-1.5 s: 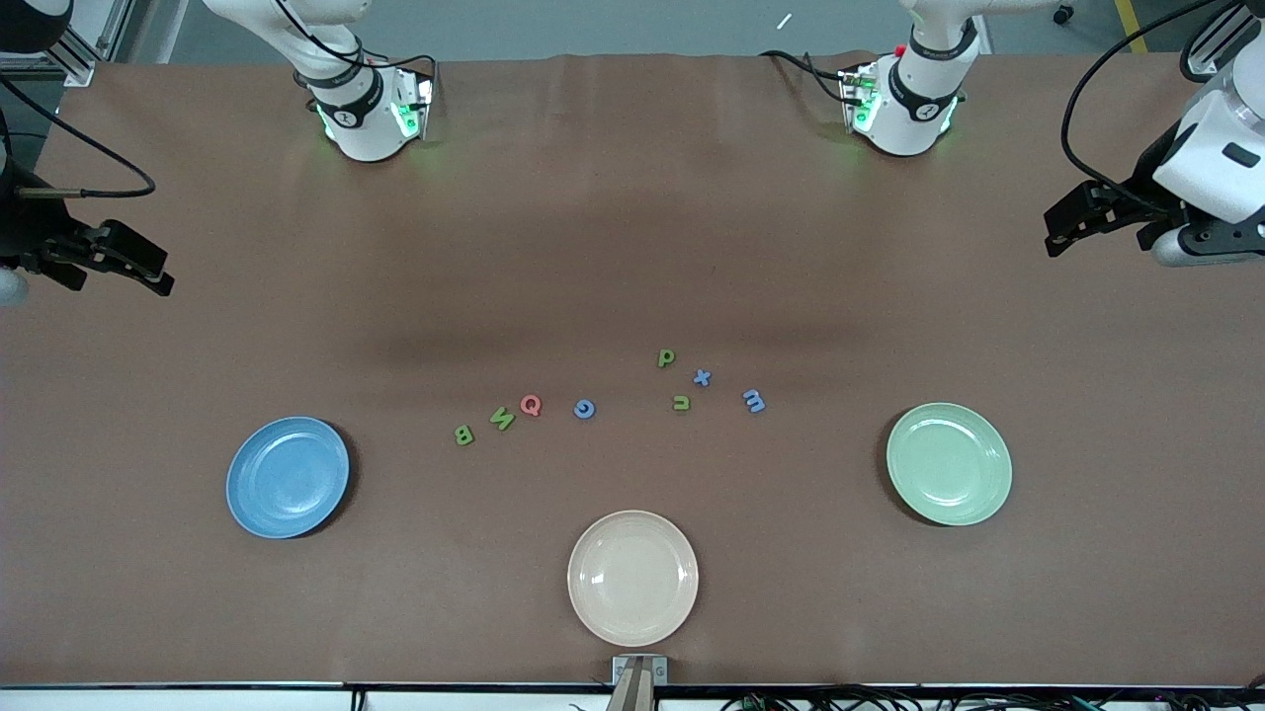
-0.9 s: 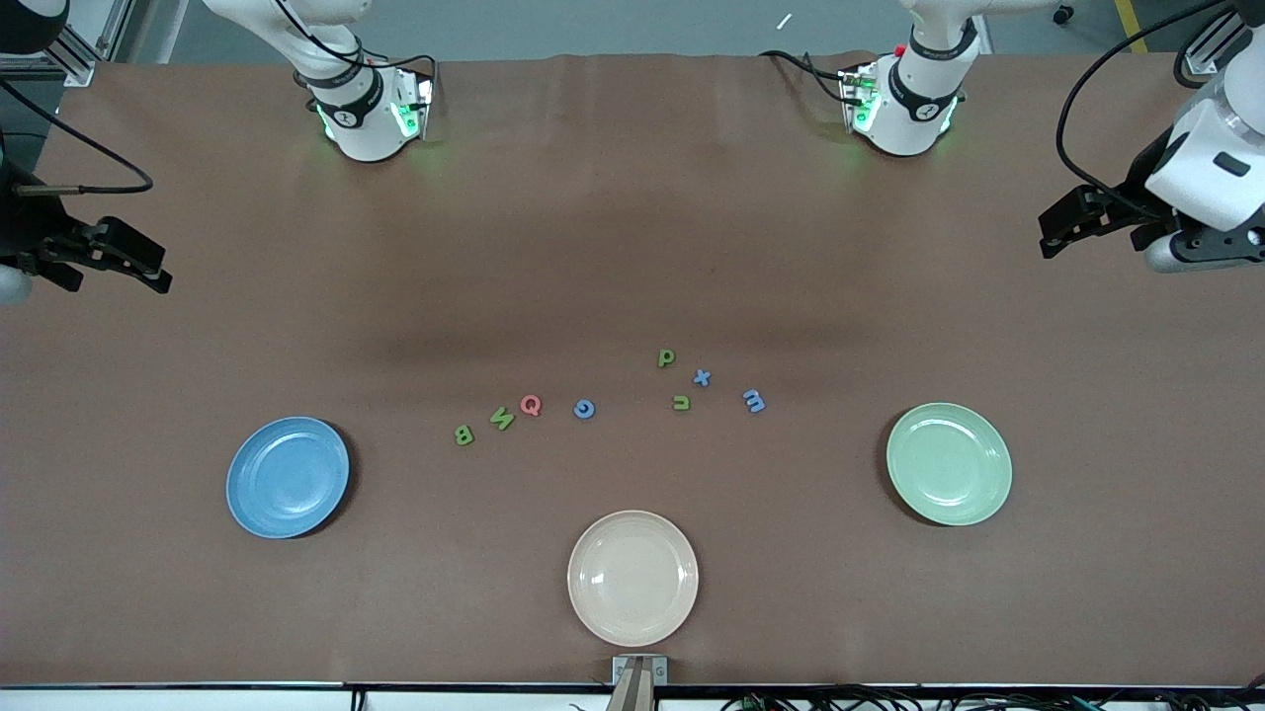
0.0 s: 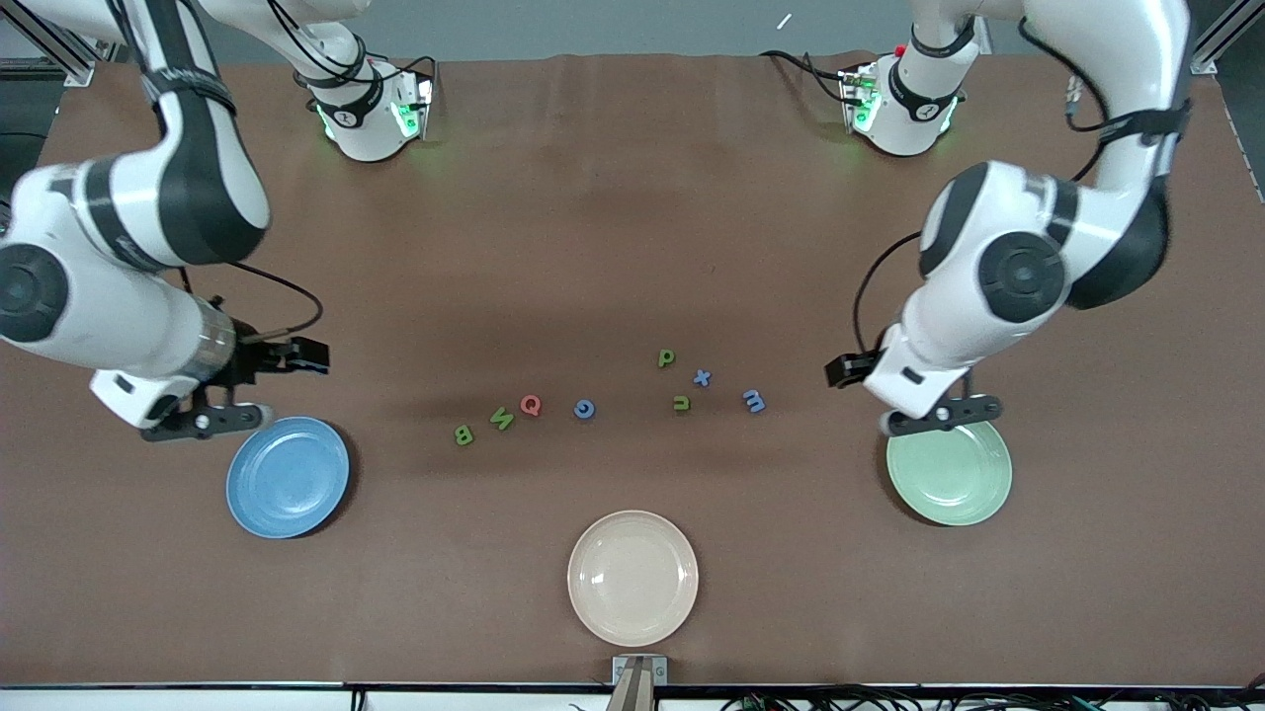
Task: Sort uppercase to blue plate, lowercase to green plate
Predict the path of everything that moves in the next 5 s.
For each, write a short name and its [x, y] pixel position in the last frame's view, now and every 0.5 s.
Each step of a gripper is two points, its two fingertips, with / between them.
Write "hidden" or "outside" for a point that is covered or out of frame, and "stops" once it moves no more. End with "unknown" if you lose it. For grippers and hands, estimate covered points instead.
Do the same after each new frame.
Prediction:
green letter B: [465, 434] [465, 434] [465, 434] [465, 434] [465, 434] [465, 434] hidden hidden hidden [273, 480] [273, 480]
blue letter m: [753, 401] hidden hidden hidden hidden hidden hidden hidden hidden hidden [961, 464]
robot's left gripper: [842, 382]/[905, 371] [766, 400]/[813, 381] [749, 406]/[781, 388] [736, 405]/[766, 389] [733, 409]/[760, 394] [738, 406]/[763, 392] [753, 409]/[765, 402] [830, 450]/[842, 443] [944, 468]/[958, 461] [940, 464]/[980, 448] [868, 431]/[922, 421]
robot's right gripper: [256, 376]/[322, 366] [356, 423]/[413, 409] [413, 446]/[464, 431] [438, 442]/[488, 427] [436, 442]/[483, 427] [443, 440]/[476, 430] [454, 437]/[468, 432] [408, 462]/[423, 459] [291, 479]/[308, 476] [251, 480]/[279, 473] [308, 483]/[357, 473]

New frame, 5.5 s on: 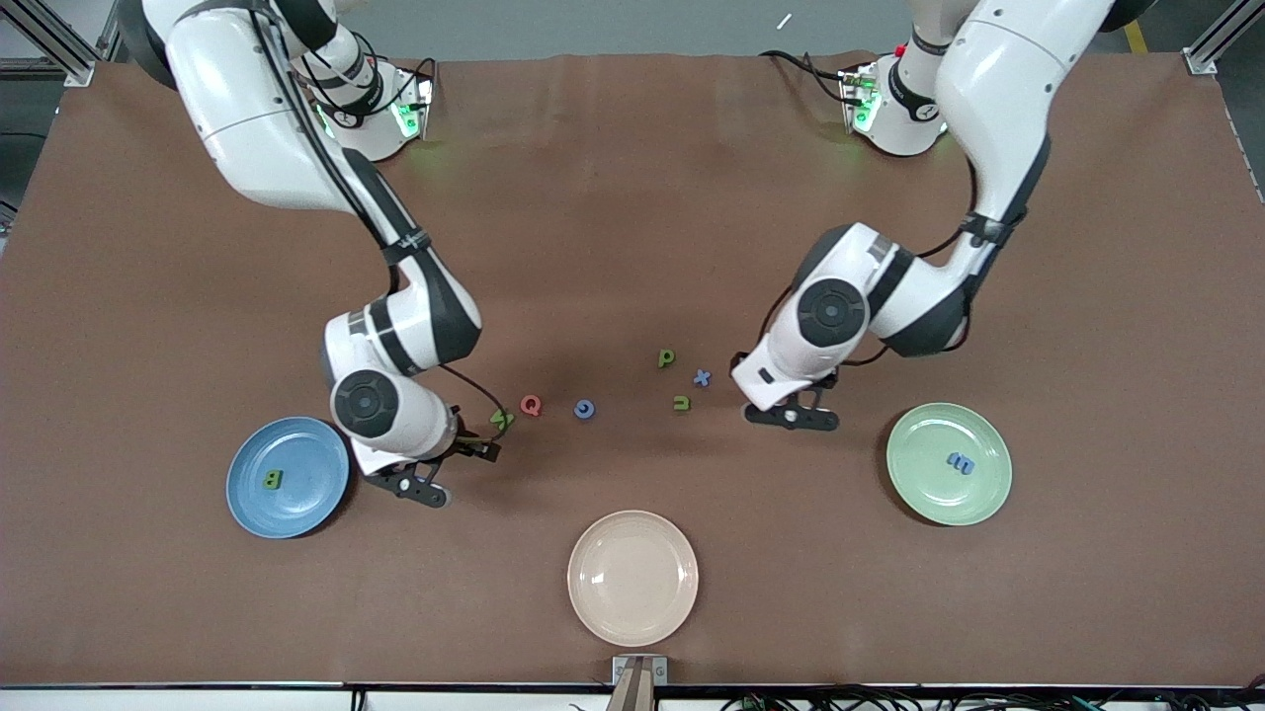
green letter N: [502, 419] hidden hidden hidden hidden hidden hidden [316, 486] stops
blue letter x: [702, 377] hidden hidden hidden hidden hidden hidden hidden hidden [917, 458] [917, 458]
robot's left gripper: [745, 377]/[799, 383] [686, 367]/[729, 379] [686, 370]/[722, 383] [692, 373]/[717, 381] [708, 386]/[721, 389] [821, 447]/[836, 448] [921, 457]/[936, 458] [908, 454]/[950, 455] [805, 435]/[854, 435] [706, 404]/[746, 407] [667, 404]/[703, 405]
robot's right gripper: [446, 434]/[489, 450] [479, 410]/[515, 433] [485, 410]/[515, 430] [495, 415]/[509, 424] [388, 453]/[406, 459] [292, 476]/[314, 477] [296, 475]/[349, 474] [425, 443]/[477, 439] [492, 419]/[543, 412] [501, 412]/[549, 405] [509, 410]/[546, 405]

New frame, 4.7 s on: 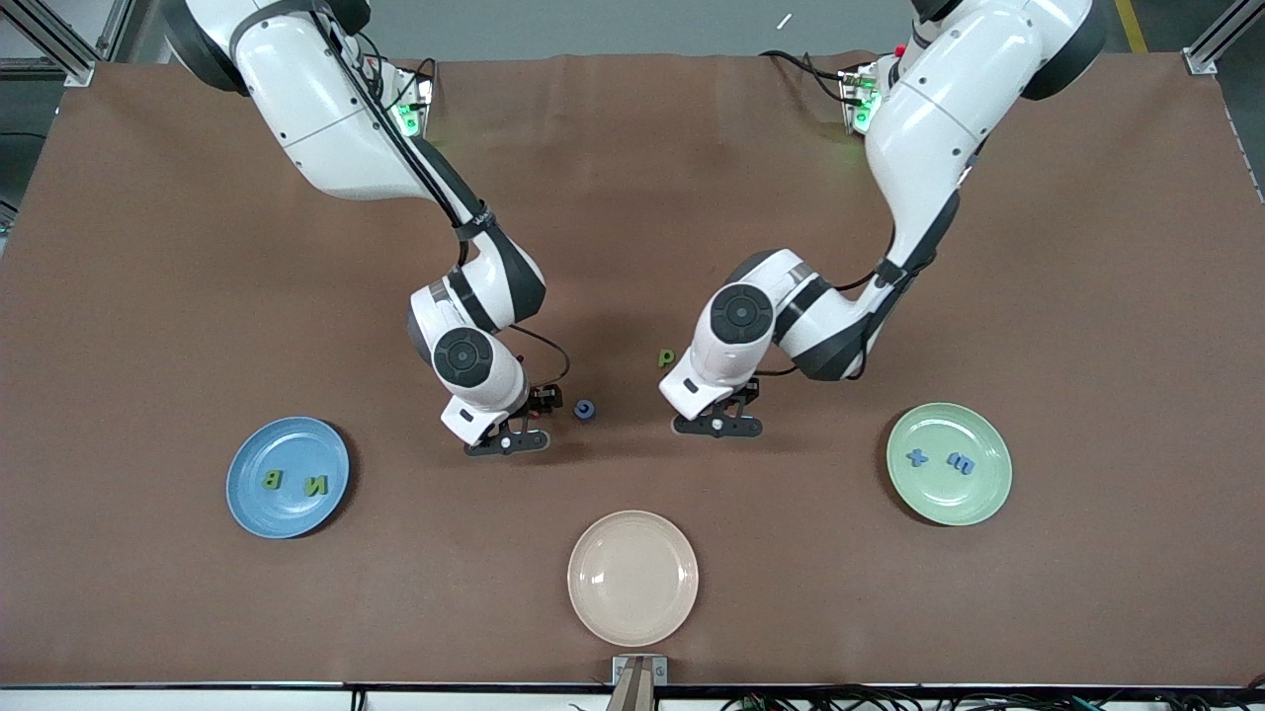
robot's left gripper: [684, 402]/[721, 403] [661, 407]/[697, 408] [667, 410]/[693, 411] [672, 408]/[693, 409] [694, 418]/[708, 418] [812, 483]/[828, 481] [925, 487]/[941, 485] [933, 473]/[961, 469] [837, 444]/[894, 438] [719, 388]/[770, 392] [668, 366]/[711, 371]
robot's right gripper: [504, 411]/[548, 405] [513, 409]/[542, 405] [518, 409]/[537, 407] [413, 460]/[434, 461] [302, 479]/[323, 476] [264, 459]/[286, 454] [281, 467]/[333, 453] [391, 446]/[443, 445] [525, 400]/[574, 418] [557, 396]/[602, 418] [564, 398]/[599, 414]

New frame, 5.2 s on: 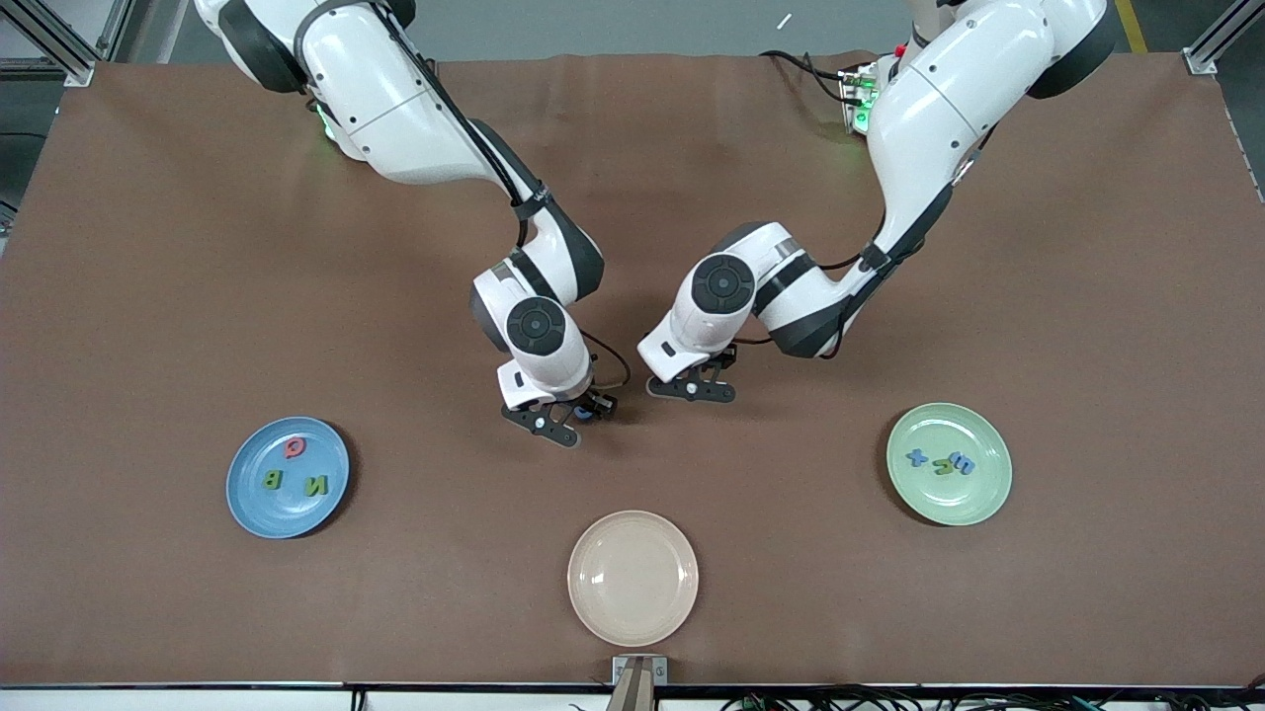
blue letter G: [583, 409] [583, 409] hidden hidden hidden hidden hidden hidden hidden hidden [300, 474]
robot's left gripper: [660, 360]/[700, 365] [651, 350]/[686, 354] [652, 349]/[680, 352] [654, 352]/[678, 355] [669, 364]/[683, 365] [723, 410]/[739, 409] [850, 446]/[866, 442] [933, 445]/[949, 440] [951, 439]/[966, 434] [951, 455]/[1000, 437] [1029, 471]/[1095, 446]
robot's right gripper: [567, 397]/[600, 412] [573, 402]/[594, 411] [564, 413]/[580, 421] [410, 461]/[428, 467] [301, 470]/[320, 469] [286, 461]/[305, 458] [284, 475]/[305, 472] [269, 476]/[299, 471] [232, 490]/[289, 480] [156, 454]/[224, 442] [100, 394]/[176, 381]

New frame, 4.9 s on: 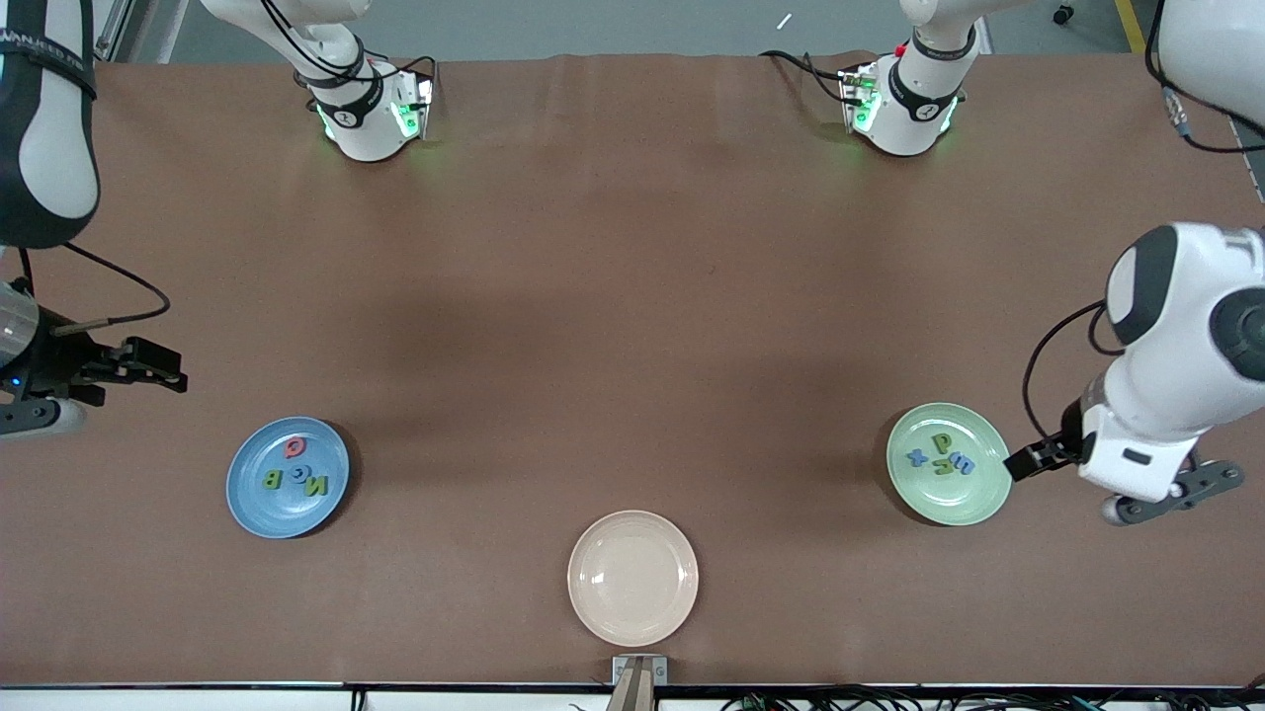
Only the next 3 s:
robot's left gripper: [1020, 473]/[1084, 448] [1063, 388]/[1147, 373] [1110, 299]/[1203, 293] [1079, 253]/[1166, 248] [1061, 231]/[1146, 227] stops
robot's right gripper: [106, 398]/[182, 385] [8, 319]/[97, 308] [45, 303]/[126, 302] [28, 309]/[112, 303] [32, 310]/[119, 302] [36, 293]/[122, 286] [47, 278]/[130, 277]

